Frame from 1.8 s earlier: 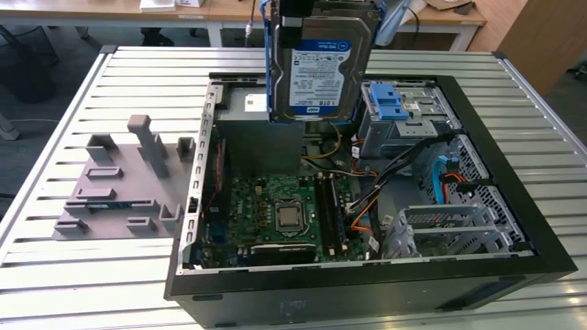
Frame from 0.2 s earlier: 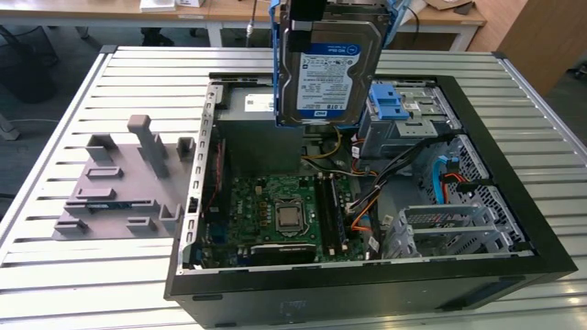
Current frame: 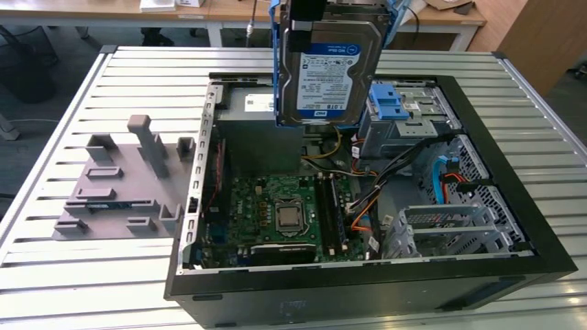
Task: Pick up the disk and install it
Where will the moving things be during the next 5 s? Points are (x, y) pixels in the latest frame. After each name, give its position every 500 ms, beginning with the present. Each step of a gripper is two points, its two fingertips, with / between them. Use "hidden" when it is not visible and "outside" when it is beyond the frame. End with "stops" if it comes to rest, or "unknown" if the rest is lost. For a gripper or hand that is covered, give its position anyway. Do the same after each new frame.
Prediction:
hard disk in blue caddy: (328, 66) (328, 66) (328, 66) (328, 66) (330, 66) (332, 66) (333, 66) (334, 67) (336, 68) (338, 69) (340, 71)
black two-finger gripper: (299, 49)/(300, 41) (299, 49)/(300, 41) (299, 49)/(300, 41) (299, 49)/(300, 41) (302, 49)/(302, 41) (304, 49)/(304, 41) (304, 49)/(304, 41) (306, 50)/(306, 42) (308, 51)/(308, 43) (311, 53)/(311, 44) (312, 55)/(312, 46)

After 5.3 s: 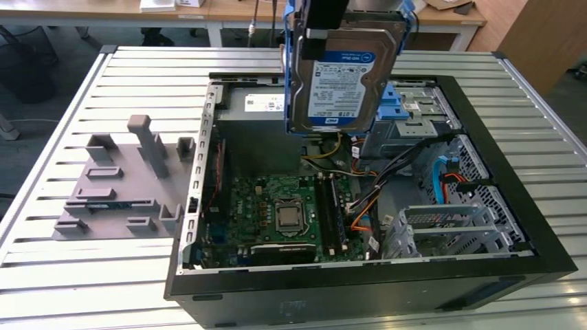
hard disk in blue caddy: (341, 74) (346, 75) (352, 76) (354, 82) (355, 89) (362, 90) (367, 92) (371, 96) (375, 104) (382, 109) (389, 113)
black two-finger gripper: (313, 58)/(313, 49) (319, 59)/(318, 50) (326, 60)/(325, 51) (327, 67)/(326, 57) (329, 73)/(328, 63) (336, 75)/(335, 65) (342, 77)/(340, 67) (345, 81)/(344, 70) (349, 90)/(347, 79) (357, 95)/(354, 84) (365, 99)/(362, 88)

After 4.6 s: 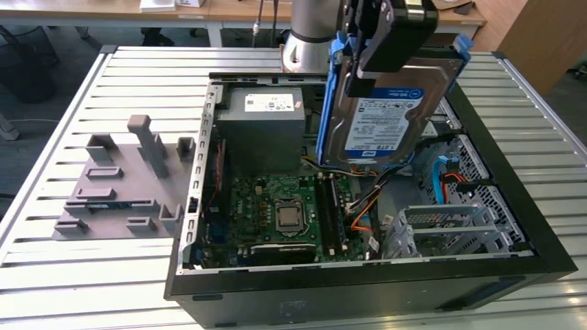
hard disk in blue caddy: (383, 110) (391, 114) (397, 120) (402, 128) (408, 134) (415, 138) (418, 143) (420, 148) (426, 150) (431, 152) (433, 155)
black two-finger gripper: (359, 95)/(356, 84) (367, 100)/(364, 88) (373, 106)/(371, 94) (378, 114)/(375, 102) (385, 121)/(382, 109) (395, 125)/(392, 112) (398, 132)/(394, 119) (401, 137)/(397, 125) (408, 140)/(403, 127) (414, 142)/(409, 129) (417, 145)/(412, 131)

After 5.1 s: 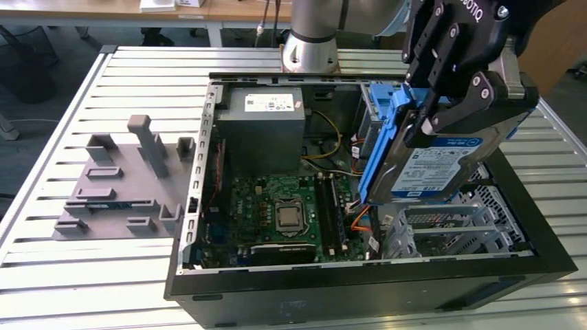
hard disk in blue caddy: (434, 156) (434, 156) (434, 156) (435, 156) (438, 157) (439, 160) (441, 163) (444, 164) (447, 166) (451, 168) (455, 169)
black two-finger gripper: (417, 146)/(413, 132) (417, 146)/(413, 132) (417, 146)/(413, 132) (419, 146)/(414, 133) (423, 148)/(418, 134) (423, 151)/(419, 137) (425, 154)/(421, 140) (429, 156)/(424, 141) (434, 158)/(429, 143) (439, 159)/(433, 145) (444, 161)/(438, 146)

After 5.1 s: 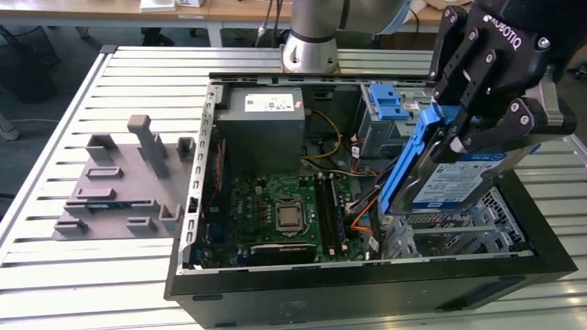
hard disk in blue caddy: (456, 170) (460, 170) (464, 171) (468, 172) (471, 173) (473, 174) (476, 176) (478, 177) (481, 178) stops
black two-finger gripper: (445, 161)/(439, 147) (450, 162)/(444, 148) (455, 163)/(448, 148) (459, 164)/(453, 149) (463, 165)/(457, 151) (466, 167)/(460, 152) (469, 168)/(463, 153) (473, 169)/(466, 155) (475, 171)/(469, 156) stops

